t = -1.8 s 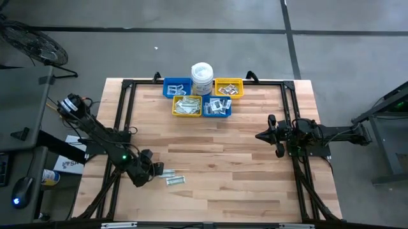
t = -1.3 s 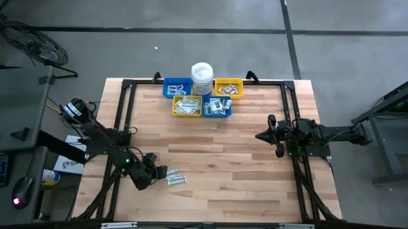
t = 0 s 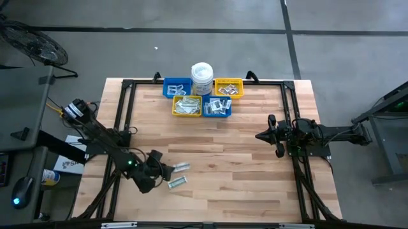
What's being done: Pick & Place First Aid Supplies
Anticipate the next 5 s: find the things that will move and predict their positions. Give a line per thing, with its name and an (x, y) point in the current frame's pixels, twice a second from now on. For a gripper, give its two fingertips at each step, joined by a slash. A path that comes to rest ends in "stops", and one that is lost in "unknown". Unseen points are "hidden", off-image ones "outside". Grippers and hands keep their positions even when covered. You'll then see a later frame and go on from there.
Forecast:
white and green sachet: (180, 167) (180, 144) (181, 122) (185, 108) (186, 104) stops
robot's left gripper: (174, 169)/(174, 169) (171, 149)/(171, 149) (172, 123)/(172, 123) (176, 105)/(176, 105) (181, 102)/(181, 102) (180, 104)/(181, 104) (176, 112)/(178, 113) (166, 140)/(168, 142) (175, 162)/(175, 166) (186, 176)/(185, 181) (183, 176)/(179, 180)

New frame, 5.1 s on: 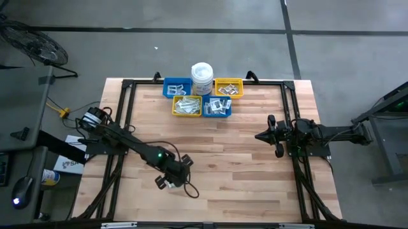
white and green sachet: (177, 182) (177, 182) (177, 182) (177, 182) (177, 183) (180, 181) (183, 177) (185, 156) (187, 135) (185, 113) (185, 108)
robot's left gripper: (183, 175)/(179, 179) (185, 176)/(181, 179) (186, 176)/(182, 179) (186, 177)/(181, 179) (184, 178)/(180, 180) (180, 180)/(180, 180) (188, 174)/(188, 174) (190, 163)/(190, 163) (190, 126)/(190, 126) (181, 101)/(181, 101) (182, 100)/(182, 100)

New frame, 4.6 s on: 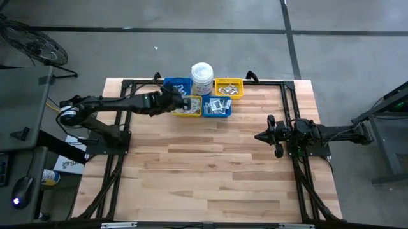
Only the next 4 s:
robot's left gripper: (182, 99)/(182, 99) (182, 102)/(182, 102) (179, 104)/(180, 104) (184, 104)/(189, 103) (190, 112)/(195, 113) (192, 126)/(194, 130) (169, 128)/(169, 133) (165, 129)/(165, 134) (162, 127)/(161, 133)

